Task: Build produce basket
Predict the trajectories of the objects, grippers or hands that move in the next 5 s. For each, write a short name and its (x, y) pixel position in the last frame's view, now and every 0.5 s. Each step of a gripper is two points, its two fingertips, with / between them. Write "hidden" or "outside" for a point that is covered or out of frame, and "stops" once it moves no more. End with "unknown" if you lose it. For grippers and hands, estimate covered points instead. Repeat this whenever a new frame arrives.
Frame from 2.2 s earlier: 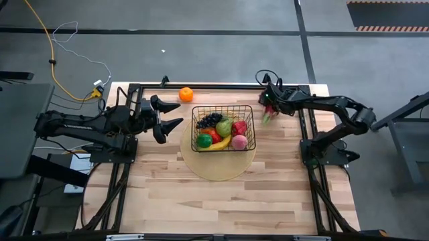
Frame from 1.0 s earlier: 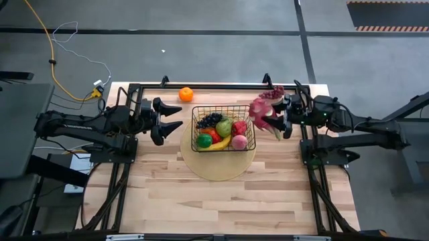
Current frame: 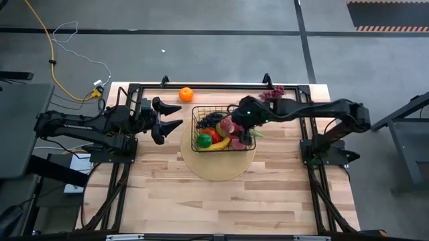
pink dragon fruit: (236, 127) (231, 136) (231, 137) (231, 138) (229, 138) (226, 138) (227, 139) stops
robot's left gripper: (182, 108)/(183, 120) (182, 108)/(183, 121) (182, 108)/(183, 121) (182, 108)/(183, 121) (182, 108)/(183, 121) (182, 108)/(183, 121) (182, 108)/(183, 121) (182, 108)/(183, 121) (182, 108)/(184, 122) (177, 97)/(185, 104) (178, 87)/(189, 91)
robot's right gripper: (231, 135)/(232, 123) (229, 144)/(227, 130) (228, 144)/(227, 127) (227, 143)/(225, 125) (227, 145)/(225, 126) (222, 144)/(221, 126) (220, 143)/(220, 125) (236, 124)/(239, 108) (253, 119)/(253, 105) stops

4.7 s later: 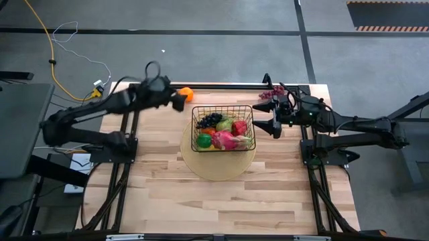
orange: (186, 94) (186, 94) (186, 94) (186, 94) (186, 94) (185, 80) (182, 82) (192, 116) (195, 117) (201, 114) (207, 120)
robot's left gripper: (176, 91)/(187, 96) (179, 89)/(191, 94) (181, 88)/(193, 94) (182, 92)/(194, 98) (182, 92)/(193, 98) (188, 76)/(197, 81) (183, 75)/(186, 88) (195, 109)/(195, 123) (196, 111)/(198, 125) (199, 109)/(201, 123) (208, 113)/(214, 124)

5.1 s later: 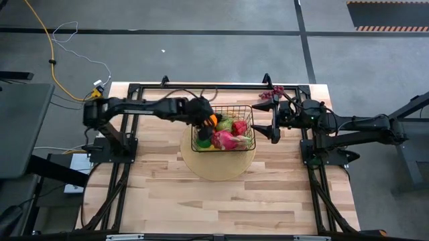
robot's left gripper: (207, 116)/(212, 127) (207, 119)/(210, 132) (207, 118)/(211, 133) (211, 100)/(214, 118) (191, 103)/(193, 121) (187, 110)/(188, 128) stops
robot's right gripper: (250, 125)/(251, 108) (250, 124)/(251, 106) (250, 124)/(251, 106) (250, 124)/(251, 107) (250, 124)/(251, 108) (250, 124)/(251, 108) (264, 82)/(277, 84) (272, 85)/(283, 95) (273, 90)/(282, 101) (274, 92)/(279, 98) (274, 81)/(277, 83)

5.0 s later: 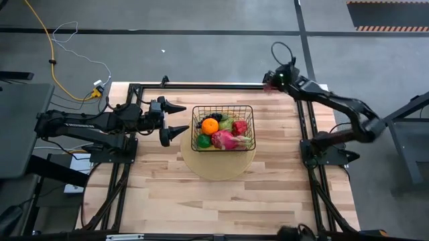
red grape bunch: (271, 85) (256, 102) (248, 110) (244, 114) (243, 116) stops
robot's right gripper: (274, 81)/(277, 83) (260, 93)/(261, 92) (256, 111)/(256, 108) (240, 118)/(241, 115) (241, 122)/(243, 118) (240, 128)/(244, 118) (244, 120)/(250, 107) (240, 117)/(243, 101) stops

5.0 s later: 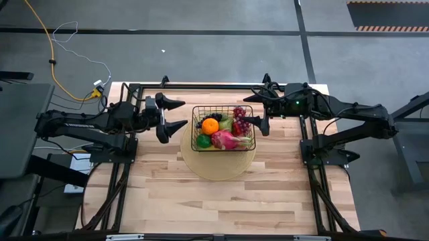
robot's left gripper: (185, 103)/(188, 121) (185, 103)/(188, 121) (180, 104)/(182, 121) (172, 112)/(172, 114) (171, 124)/(171, 124) (163, 131)/(163, 131) (169, 139)/(169, 139) stops

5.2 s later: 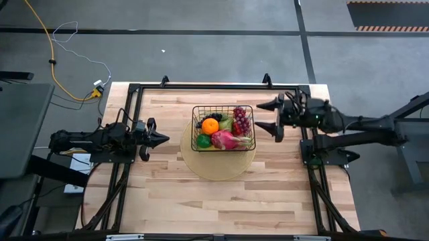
robot's right gripper: (254, 121)/(255, 106) (267, 131)/(266, 117) (273, 137)/(272, 122) (270, 151)/(268, 135) (269, 145)/(268, 130) (269, 144)/(268, 129) (269, 144)/(268, 130) (269, 144)/(268, 130) (267, 144)/(267, 134) (267, 138)/(267, 138) (268, 136)/(268, 136)

